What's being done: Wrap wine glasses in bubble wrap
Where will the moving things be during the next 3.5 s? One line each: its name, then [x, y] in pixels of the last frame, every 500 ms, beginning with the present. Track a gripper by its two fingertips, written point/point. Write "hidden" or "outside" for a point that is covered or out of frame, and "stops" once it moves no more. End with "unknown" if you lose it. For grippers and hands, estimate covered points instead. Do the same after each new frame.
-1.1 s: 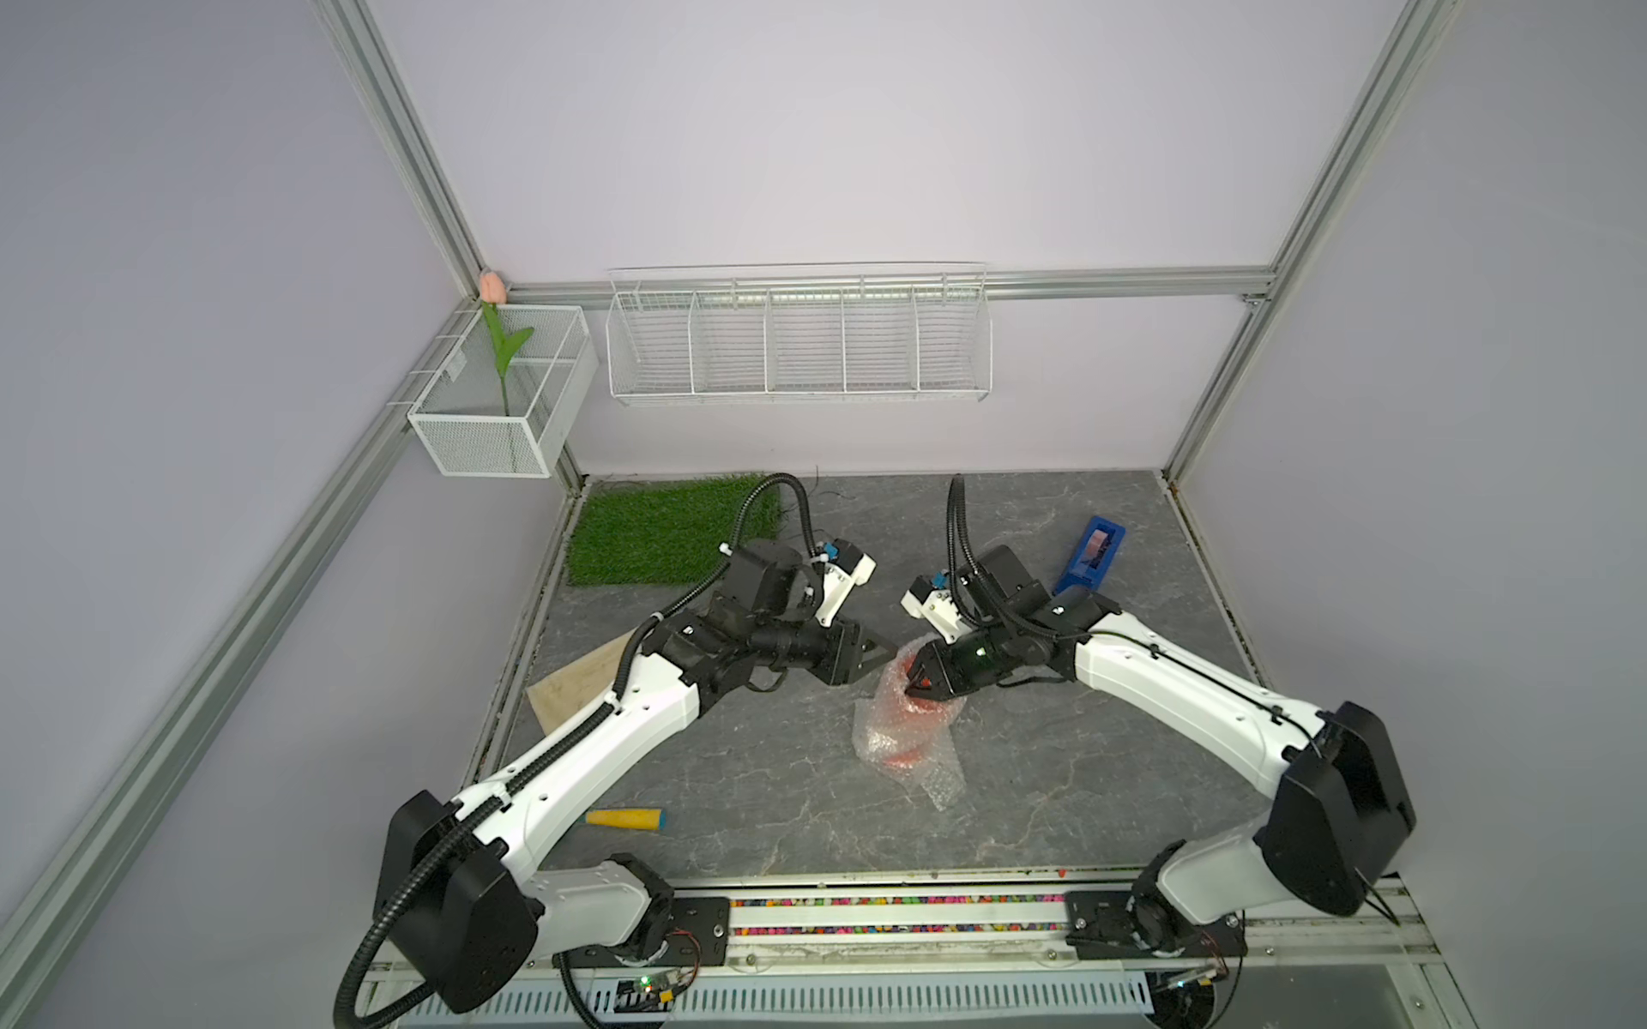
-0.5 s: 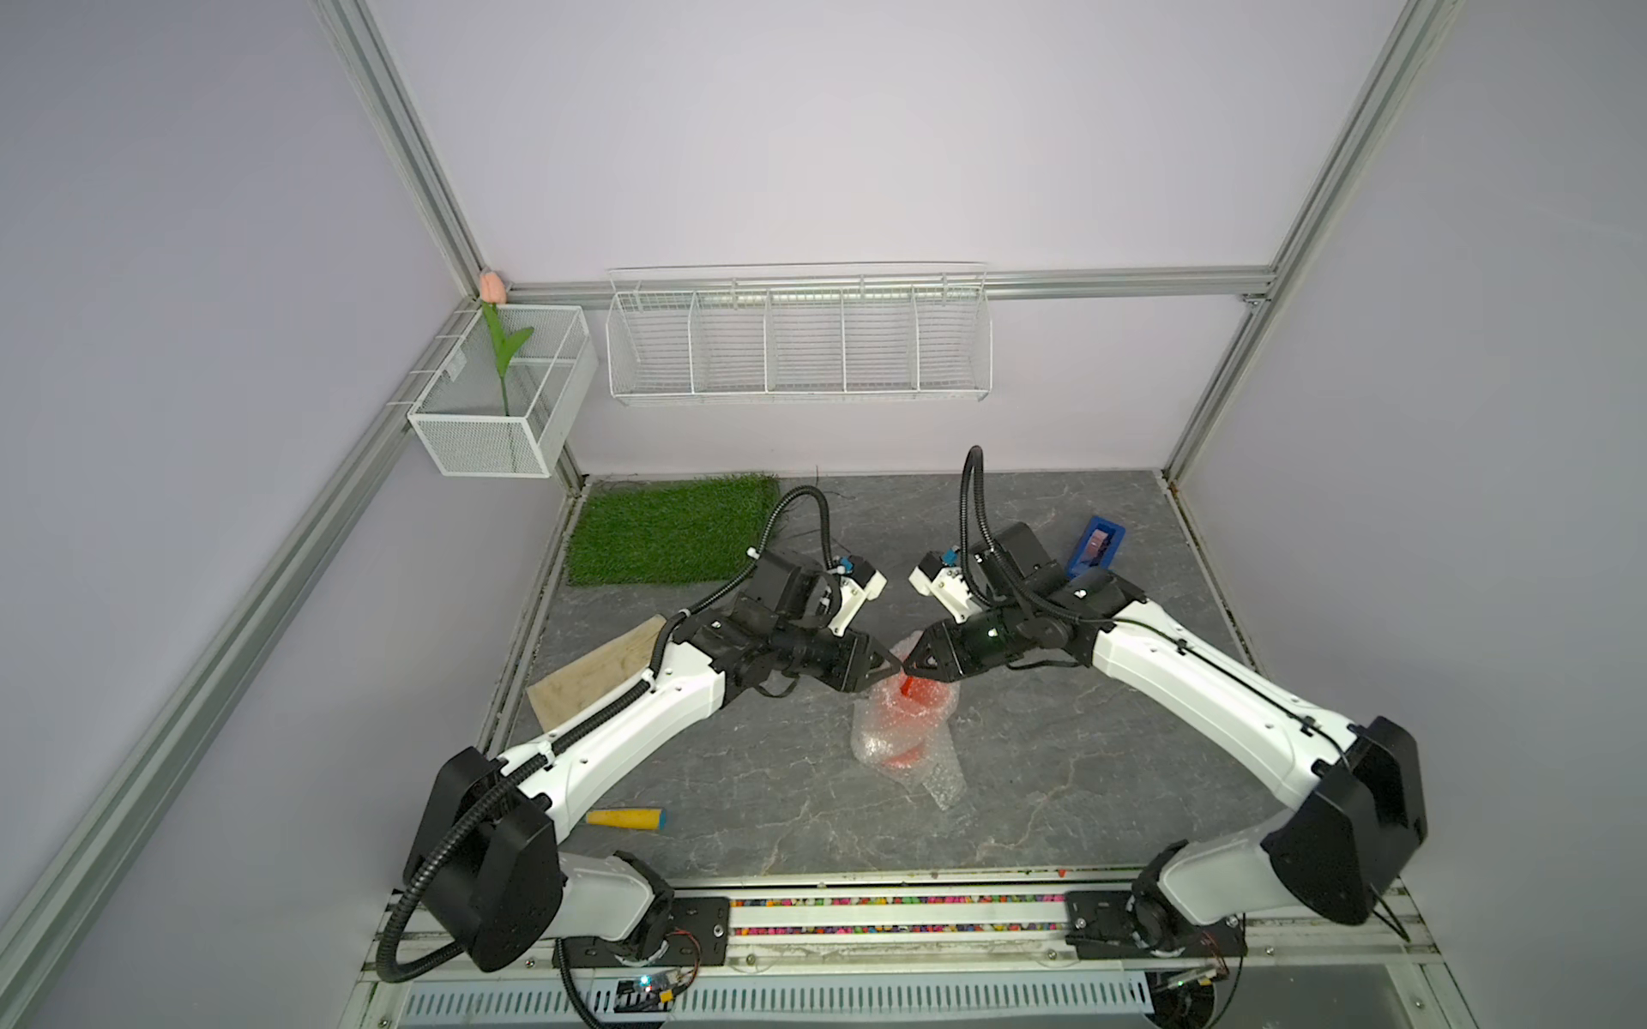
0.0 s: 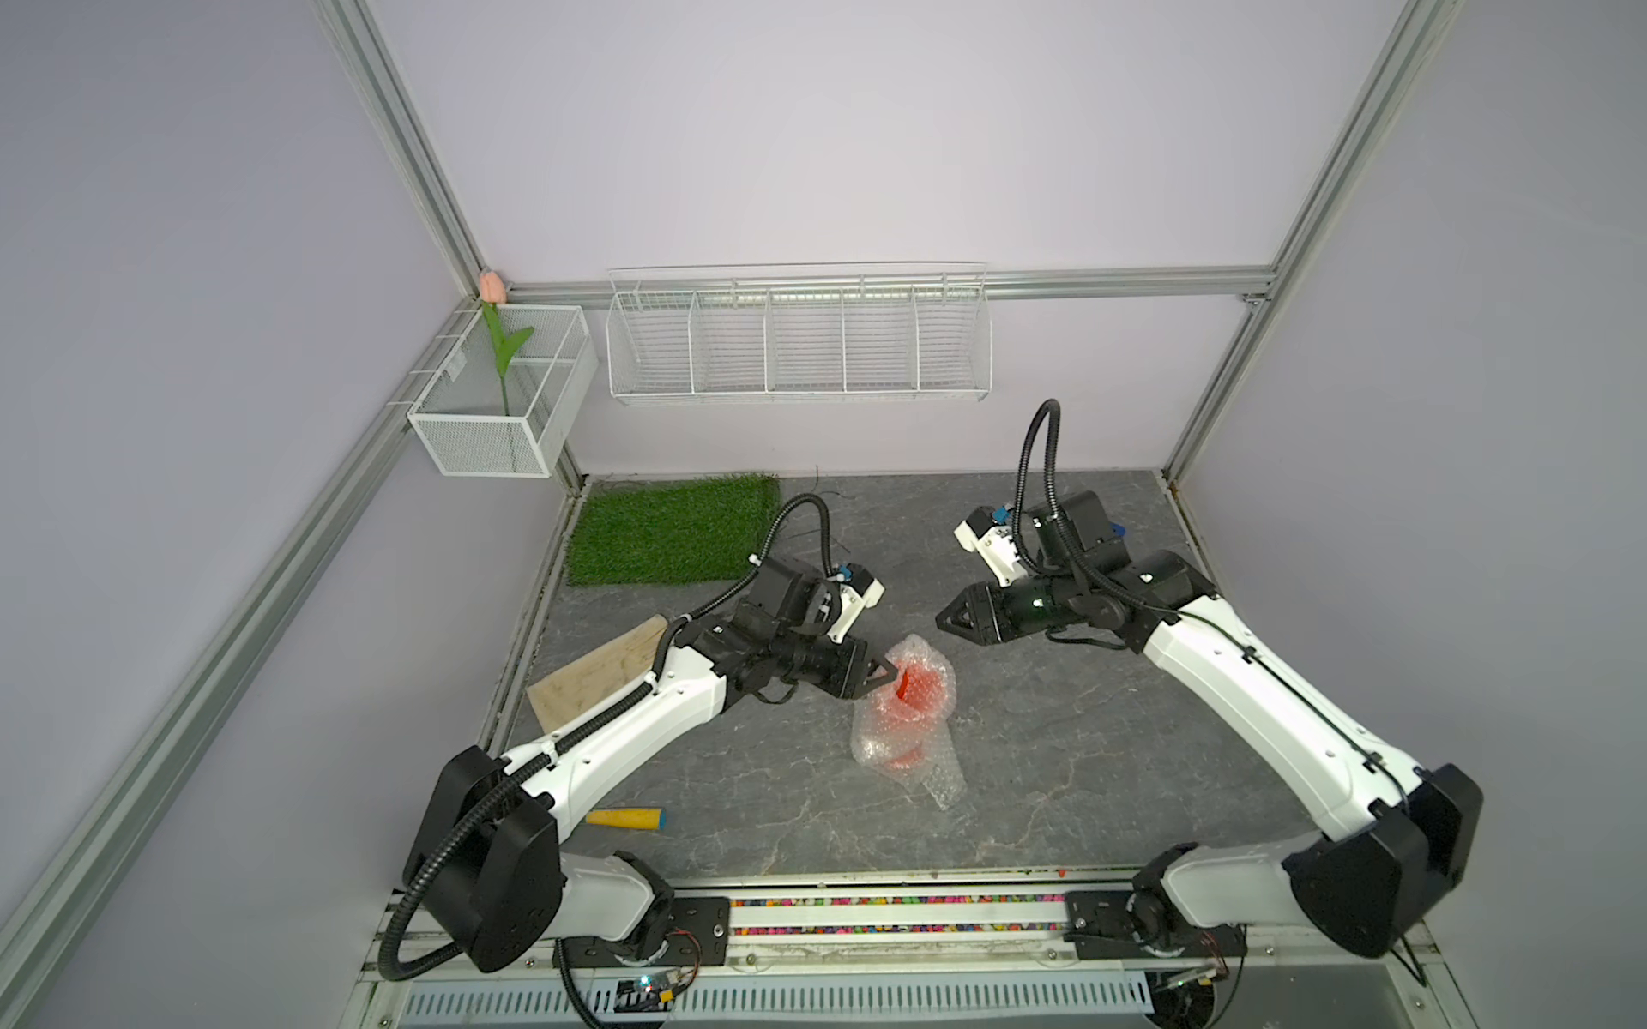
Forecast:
robot's left gripper: [879, 667]/[895, 673] [880, 667]/[895, 674] [880, 671]/[895, 677] [875, 648]/[900, 659] [760, 561]/[810, 568] [602, 637]/[671, 615] [594, 631]/[660, 609] [606, 621]/[670, 602]
robot's right gripper: [937, 621]/[951, 617] [902, 646]/[912, 642] [898, 667]/[906, 664] [899, 662]/[908, 656] [946, 614]/[980, 599] [1077, 605]/[1136, 614] [1095, 613]/[1151, 624] [1076, 608]/[1131, 611]

